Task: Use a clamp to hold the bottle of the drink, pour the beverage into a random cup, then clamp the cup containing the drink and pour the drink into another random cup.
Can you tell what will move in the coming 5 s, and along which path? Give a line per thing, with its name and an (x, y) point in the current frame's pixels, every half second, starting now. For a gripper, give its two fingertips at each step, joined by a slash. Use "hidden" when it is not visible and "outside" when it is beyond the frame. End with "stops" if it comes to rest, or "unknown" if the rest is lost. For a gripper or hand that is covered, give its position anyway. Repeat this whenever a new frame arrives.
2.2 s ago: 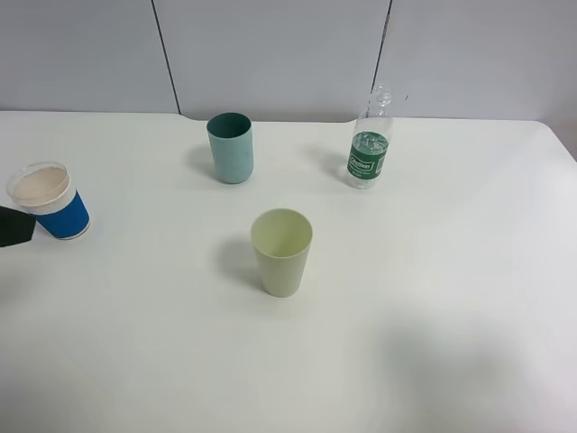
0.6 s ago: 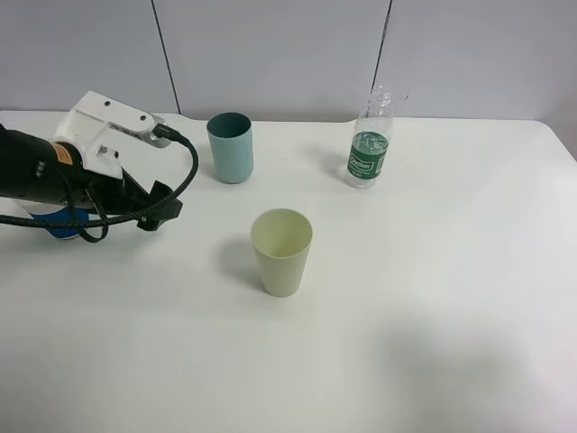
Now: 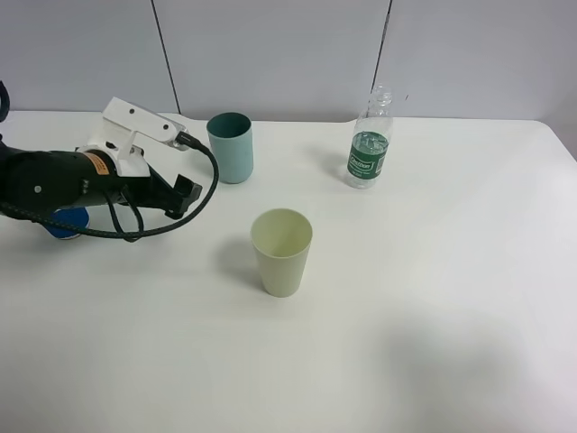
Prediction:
teal cup: (231, 148) (231, 148) (231, 148) (231, 148) (231, 148) (231, 148) (231, 148) (233, 149) (233, 143) (226, 130) (200, 105)
black robot gripper: (201, 189)/(180, 170) (218, 189)/(190, 165) (228, 186)/(199, 162) (236, 182)/(206, 159) (243, 168)/(209, 149) (254, 166)/(215, 145) (264, 159)/(222, 140) (267, 156)/(227, 139) (261, 152)/(226, 135) (254, 140)/(219, 123) (231, 116)/(191, 99)

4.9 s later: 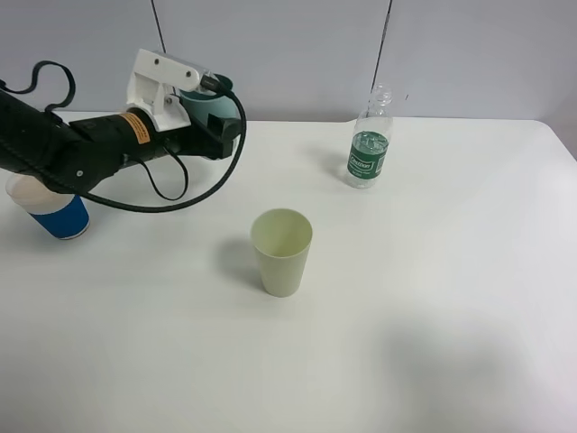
teal cup: (212, 112) (162, 84) (76, 54) (48, 62) (38, 77) (107, 107) (169, 136) (197, 156) (212, 175) (224, 179) (230, 173)
black robot gripper: (242, 124)/(204, 106) (197, 91)/(151, 77) (120, 61)/(64, 51) (96, 70)/(33, 61) (89, 86)/(21, 77) (157, 123)/(95, 103) (209, 162)/(149, 115) (226, 187)/(169, 124) (230, 208)/(180, 138) (234, 215)/(209, 144) (237, 210)/(227, 138)

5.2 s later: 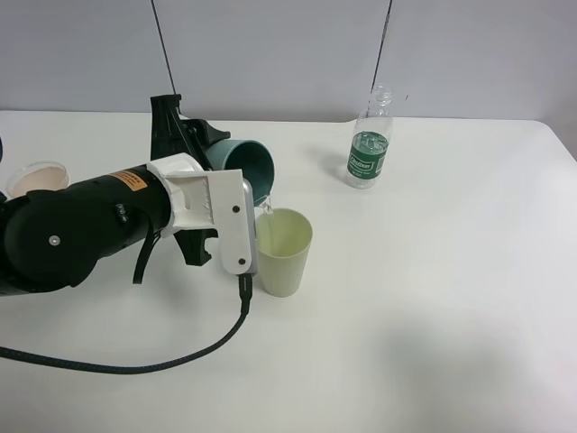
teal cup: (232, 170) (234, 167) (243, 163) (248, 161) (251, 160) (253, 158) (257, 152) (248, 143) (212, 123) (176, 102) (150, 86)
black robot gripper: (238, 207)/(230, 134) (236, 204)/(232, 129) (233, 198)/(241, 122) (233, 195)/(246, 119) (232, 190)/(253, 117) (230, 183)/(259, 114) (227, 167)/(271, 107) (223, 154)/(268, 109) (213, 134)/(219, 101) (204, 115)/(170, 92) (191, 97)/(134, 83)

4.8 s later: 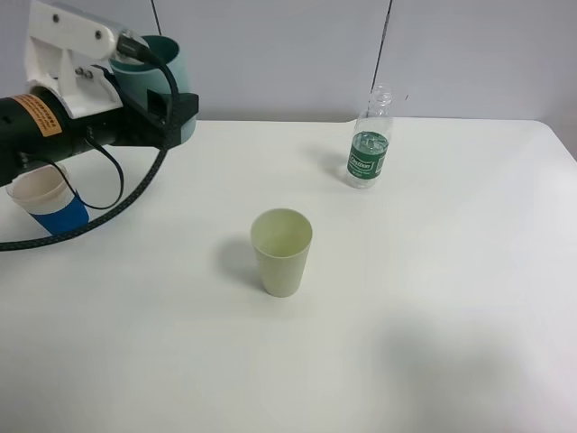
teal cup: (155, 90) (161, 109) (179, 146) (191, 170) (195, 190) (196, 194) stops
black robot gripper: (198, 103)/(141, 87) (199, 121)/(145, 104) (212, 161)/(163, 140) (220, 182)/(175, 162) (225, 202)/(180, 181) (216, 192)/(166, 167) (192, 158)/(132, 125) (167, 124)/(97, 84) outside outside outside

